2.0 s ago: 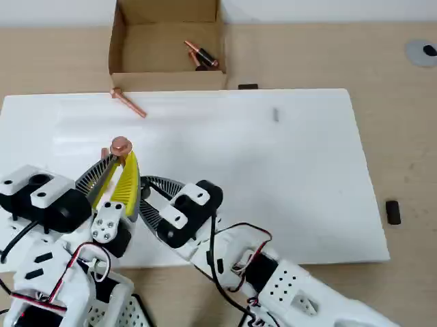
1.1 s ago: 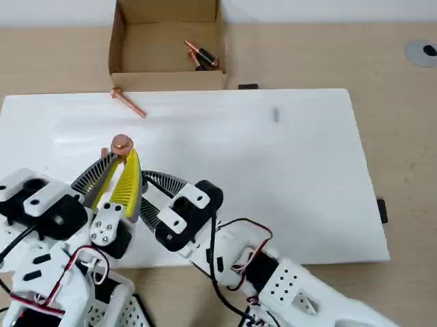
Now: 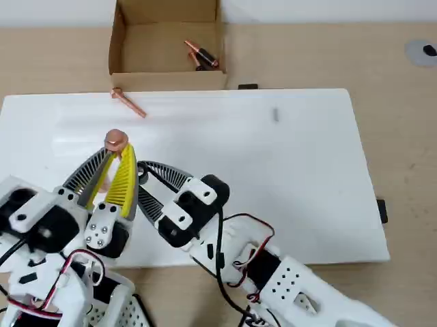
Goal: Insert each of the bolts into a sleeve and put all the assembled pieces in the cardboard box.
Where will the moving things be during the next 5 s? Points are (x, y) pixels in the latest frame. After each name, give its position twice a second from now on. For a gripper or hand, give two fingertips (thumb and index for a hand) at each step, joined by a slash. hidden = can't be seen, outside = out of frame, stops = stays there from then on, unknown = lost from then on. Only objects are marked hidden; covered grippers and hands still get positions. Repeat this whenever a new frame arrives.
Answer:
copper bolt: (122, 153) (124, 142) (128, 142) (136, 154) (140, 155) hidden hidden hidden (186, 60) (178, 67) (172, 72)
black sleeve: (140, 174) (141, 176) (144, 173) (148, 166) (147, 164) hidden hidden hidden hidden (176, 74) (176, 74)
left gripper: (111, 148)/(128, 144) (114, 138)/(130, 136) (119, 138)/(135, 136) (125, 147)/(145, 146) (124, 148)/(149, 149) (110, 151)/(138, 150) (97, 154)/(127, 150) (89, 163)/(118, 158) (87, 169)/(113, 164) (87, 175)/(114, 169) (88, 184)/(117, 177)
right gripper: (132, 176)/(139, 162) (134, 177)/(140, 163) (138, 173)/(144, 160) (142, 167)/(148, 154) (148, 145)/(155, 133) (164, 90)/(172, 82) (179, 34)/(190, 30) (188, 33)/(200, 30) (191, 54)/(212, 49) (204, 58)/(231, 52) (261, 81)/(285, 78)

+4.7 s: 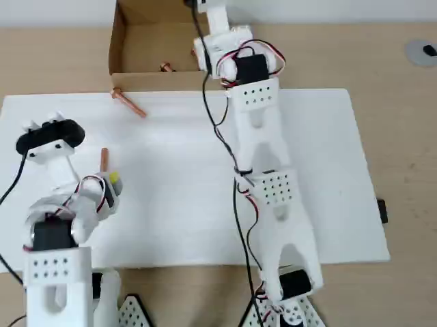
black sleeve: (381, 211) hidden hidden hidden (381, 211) (381, 211) (381, 211) (382, 206) (382, 202) (399, 170) hidden
left gripper: (86, 179)/(115, 172) (89, 187)/(118, 181) (92, 194)/(119, 188) (94, 196)/(115, 191) (97, 198)/(109, 194) stops
right gripper: (212, 57)/(239, 52) (294, 97)/(316, 95) (370, 141)/(386, 143) (337, 170)/(351, 170) (287, 187)/(299, 183) (283, 199)/(295, 195) stops
hand on the right: outside outside outside outside outside outside outside outside outside (366, 162)/(360, 143) (264, 82)/(254, 74)

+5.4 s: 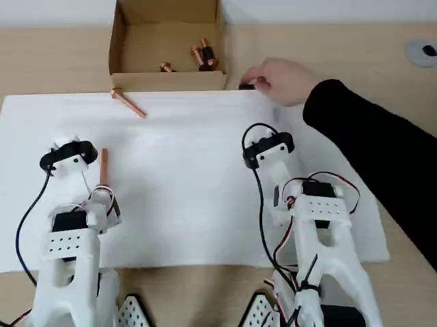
black sleeve: hidden hidden (255, 102) (263, 135) (265, 136) (267, 137) stops
black sleeve: (248, 87) (253, 84) (234, 105) (238, 123) stops
left gripper: (97, 198)/(109, 194) (97, 198)/(109, 194) (97, 198)/(109, 194) (97, 198)/(109, 194) (97, 198)/(109, 194) (97, 198)/(109, 194) (97, 198)/(109, 194) (97, 198)/(109, 194) (93, 181)/(107, 176) (85, 153)/(104, 145) (78, 124)/(101, 114)
right gripper: (283, 199)/(295, 195) (283, 199)/(295, 195) (283, 199)/(295, 195) (283, 199)/(295, 195) (283, 199)/(295, 195) (283, 199)/(295, 195) (283, 199)/(295, 195) (283, 199)/(295, 195) (288, 194)/(299, 189) (295, 185)/(305, 179) (302, 176)/(312, 169)
hand on the right: (256, 84)/(241, 83) (251, 87)/(246, 82) (234, 110)/(225, 100) (255, 123)/(231, 112) outside outside outside outside outside outside outside

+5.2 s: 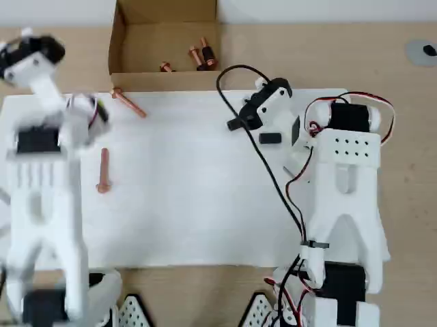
copper bolt: (128, 102) (128, 102) (128, 102) (128, 102) (128, 102) (127, 103) (126, 108) (127, 122) (127, 136) (129, 147) (134, 154)
left gripper: (75, 113)/(100, 102) (94, 120)/(112, 109) (102, 121)/(118, 109) (103, 117)/(119, 104) (105, 114)/(120, 100) (112, 111)/(124, 99) (116, 109)/(123, 102) (117, 121)/(126, 116) (119, 134)/(128, 130) (122, 141)/(132, 139) (127, 140)/(137, 138)
right gripper: (305, 173)/(314, 165) (305, 174)/(314, 165) (304, 176)/(313, 167) (302, 179)/(311, 171) (300, 181)/(310, 173) (300, 181)/(310, 173) (302, 181)/(311, 173) (308, 182)/(318, 175) (314, 183)/(324, 176) (318, 184)/(328, 176) (318, 184)/(328, 176)

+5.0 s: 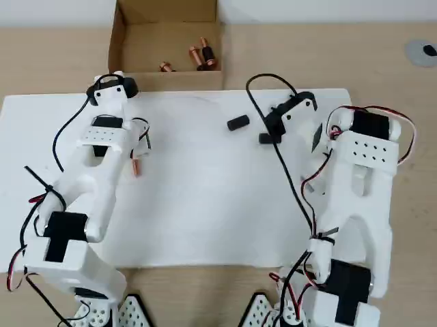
copper bolt: (134, 154) (138, 151) (137, 149) (136, 150) (135, 152) (129, 151) (124, 151) stops
left gripper: (127, 140)/(137, 138) (125, 134)/(142, 127) (124, 132)/(141, 123) (123, 134)/(137, 127) (123, 136)/(134, 131) (117, 138)/(128, 134) (111, 141)/(122, 136) (108, 143)/(121, 137) stops
right gripper: (318, 184)/(328, 176) (318, 184)/(328, 176) (318, 184)/(328, 176) (318, 184)/(328, 176) (318, 183)/(328, 176) (303, 173)/(310, 157) (285, 158)/(291, 134) (277, 148)/(283, 125) (273, 146)/(279, 127) (271, 145)/(276, 129) (270, 145)/(274, 131)

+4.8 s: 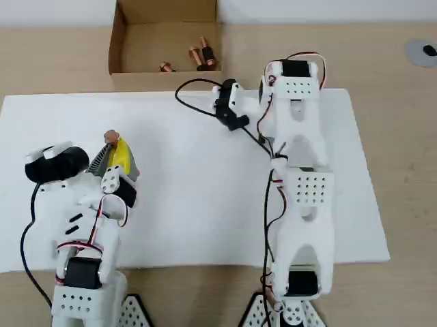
copper bolt: (124, 153) (124, 153) (124, 153) (130, 146) (122, 144) (95, 162) (100, 196) (108, 184) (128, 160) (121, 157) (121, 157)
black sleeve: (270, 138) (270, 138) (270, 138) hidden hidden (174, 178) (160, 175) (140, 184) stops
left gripper: (109, 144)/(121, 138) (109, 144)/(121, 138) (109, 144)/(121, 138) (117, 137)/(131, 133) (110, 135)/(126, 131) (75, 154)/(96, 147) (79, 187)/(104, 182) (88, 175)/(113, 172) (112, 149)/(135, 148) (104, 149)/(127, 145) (104, 149)/(127, 145)
right gripper: (270, 145)/(274, 130) (270, 145)/(273, 131) (274, 128)/(279, 117) (274, 67)/(285, 58) (261, 123)/(274, 114) (204, 184)/(215, 173) (153, 181)/(165, 168) (131, 190)/(139, 174) stops

